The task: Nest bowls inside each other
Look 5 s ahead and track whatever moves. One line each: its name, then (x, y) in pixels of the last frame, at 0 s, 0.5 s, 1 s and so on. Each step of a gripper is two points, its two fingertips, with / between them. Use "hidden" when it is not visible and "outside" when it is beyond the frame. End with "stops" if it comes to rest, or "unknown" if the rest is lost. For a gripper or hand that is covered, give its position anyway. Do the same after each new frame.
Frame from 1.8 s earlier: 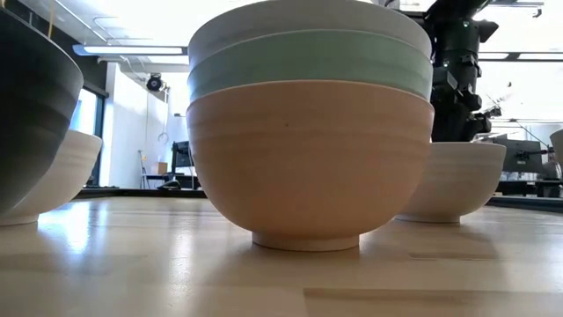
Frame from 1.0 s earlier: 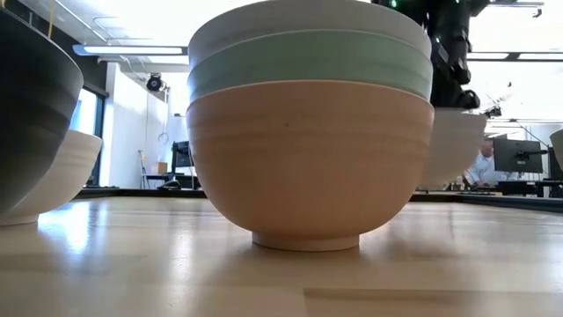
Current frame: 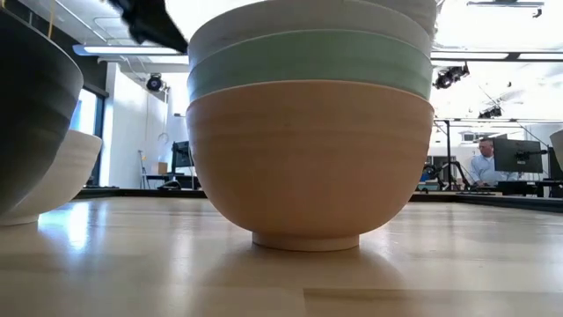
off-white bowl: (345, 22) (320, 15) (306, 15) (307, 26) (309, 42) (310, 56) (306, 63) stops
robot's left gripper: (186, 50)/(187, 45) (159, 59)/(162, 54) (159, 51)/(161, 45) (161, 45)/(163, 38) (162, 44)/(163, 37) (163, 42)/(163, 35) (163, 42)/(163, 34) (145, 67)/(142, 59) (129, 73)/(118, 61) (79, 102)/(61, 90) (72, 125)/(50, 115)
robot's right gripper: (395, 63)/(395, 63) (362, 52)/(362, 52) (358, 30)/(358, 30) (374, 29)/(374, 29) (380, 61)/(380, 61) (378, 86)/(378, 86) (369, 88)/(378, 92) (349, 33)/(372, 44) outside outside outside

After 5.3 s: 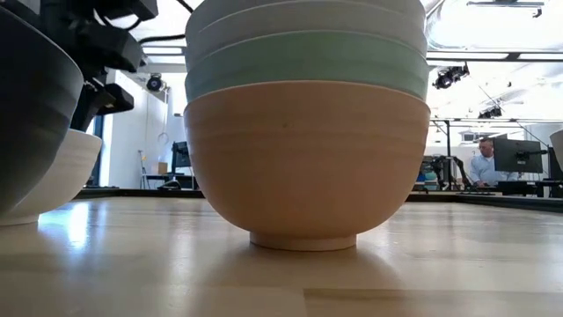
peach bowl: (306, 163) (306, 163) (306, 163) (306, 163) (306, 163) (306, 163) (306, 163) (306, 163) (306, 163) (297, 162) (290, 162)
green bowl: (306, 119) (306, 119) (306, 119) (306, 119) (306, 119) (306, 119) (306, 119) (306, 119) (306, 119) (297, 119) (291, 119)
off-white bowl: (306, 90) (306, 90) (306, 90) (306, 90) (306, 90) (306, 90) (306, 90) (306, 90) (306, 90) (297, 90) (291, 90)
off-white bowl: (306, 63) (306, 63) (306, 63) (306, 63) (306, 63) (306, 63) (306, 63) (306, 63) (306, 63) (297, 63) (290, 63)
off-white bowl: (19, 173) (19, 173) (20, 173) (51, 142) (127, 63) (204, 11) (264, 3) hidden hidden (289, 33) (290, 36)
robot's left gripper: (74, 143)/(53, 135) (84, 154)/(66, 148) (74, 154)/(73, 154) (68, 136)/(68, 136) (154, 51)/(154, 51) (223, 24)/(223, 24) (274, 11)/(274, 11) (293, 27)/(293, 27) (305, 29)/(305, 29) (291, 55)/(291, 55) (288, 64)/(288, 64)

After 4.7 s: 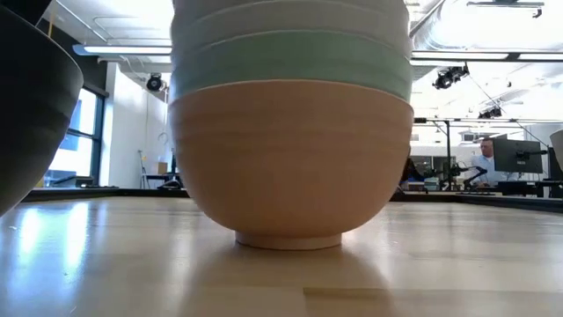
robot's left gripper: (286, 66)/(286, 66) (289, 69)/(289, 69) (294, 77)/(293, 73) (293, 68)/(291, 51) (286, 30)/(283, 14) outside outside outside outside outside outside

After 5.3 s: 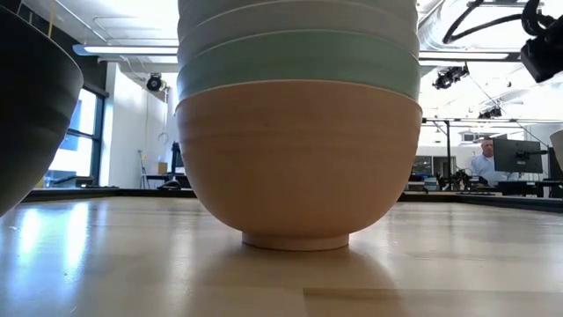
taupe bowl: (560, 151) (559, 154) (547, 91) (535, 28) (459, 2) hidden hidden hidden hidden hidden hidden
robot's left gripper: outside outside outside outside (177, 38)/(171, 26) (169, 40)/(163, 30) (165, 32)/(160, 22) (166, 32)/(160, 22) (164, 25)/(158, 14) (162, 22)/(156, 11) (162, 22)/(156, 10)
robot's right gripper: outside outside outside outside outside outside (358, 8)/(358, 8) (367, 16)/(367, 16) (368, 33)/(368, 33) (365, 42)/(365, 42) (373, 56)/(373, 56)

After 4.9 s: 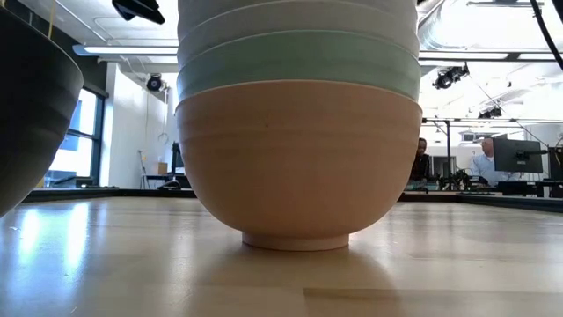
peach bowl: (298, 162) (283, 158) stops
green bowl: (298, 118) (284, 108) stops
off-white bowl: (298, 89) (284, 76) stops
off-white bowl: (298, 63) (285, 47) (288, 51) stops
off-white bowl: (297, 37) (285, 21) (288, 25) stops
robot's left gripper: (162, 22)/(156, 10) (161, 21)/(155, 9) (160, 20)/(153, 8) (130, 16)/outside (127, 24)/(115, 1) (103, 42)/(82, 15) (89, 32)/outside (47, 33)/outside (18, 76)/outside (6, 104)/outside (10, 111)/outside
robot's right gripper: (366, 45)/(366, 45) (359, 59)/(362, 61) (347, 32)/(364, 45) outside outside outside outside stops

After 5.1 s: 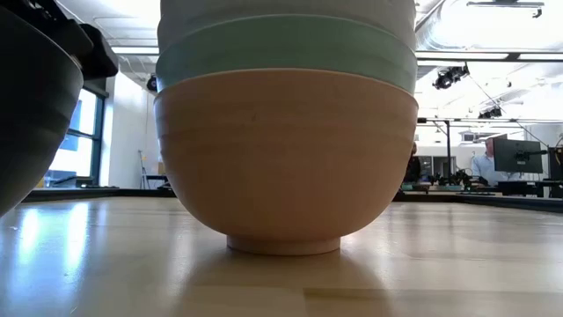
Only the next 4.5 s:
black bowl: (18, 113) (15, 110) (13, 108) (11, 106) (11, 106) (3, 99) (14, 71) (52, 14) (84, 2) hidden
robot's left gripper: (8, 109)/outside (6, 103)/outside (25, 104)/outside (1, 142)/outside outside outside outside (74, 18)/(74, 18) outside outside

